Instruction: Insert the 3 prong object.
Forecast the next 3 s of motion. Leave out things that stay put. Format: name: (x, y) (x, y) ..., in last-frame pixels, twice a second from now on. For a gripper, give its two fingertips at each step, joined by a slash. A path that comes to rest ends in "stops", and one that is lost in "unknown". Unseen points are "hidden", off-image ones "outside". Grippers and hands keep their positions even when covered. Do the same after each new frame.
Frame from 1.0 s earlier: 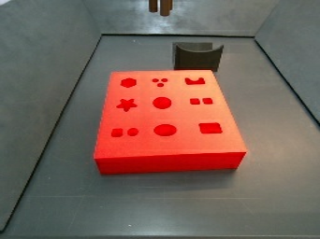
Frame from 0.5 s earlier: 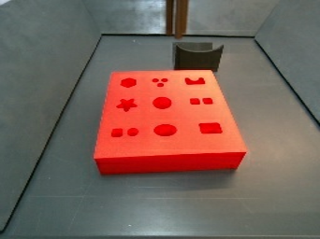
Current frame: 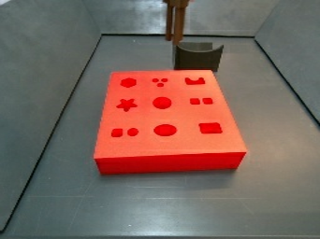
brown three-prong peg: (176, 13) (169, 28) (165, 46) (163, 52) (162, 55) (162, 56) (161, 59)
gripper: (185, 1)/outside (178, 23)/(157, 22) (173, 44)/(154, 44) (171, 51)/(152, 50) (170, 53)/(152, 52) (171, 53)/(152, 51) (167, 55)/(149, 53)

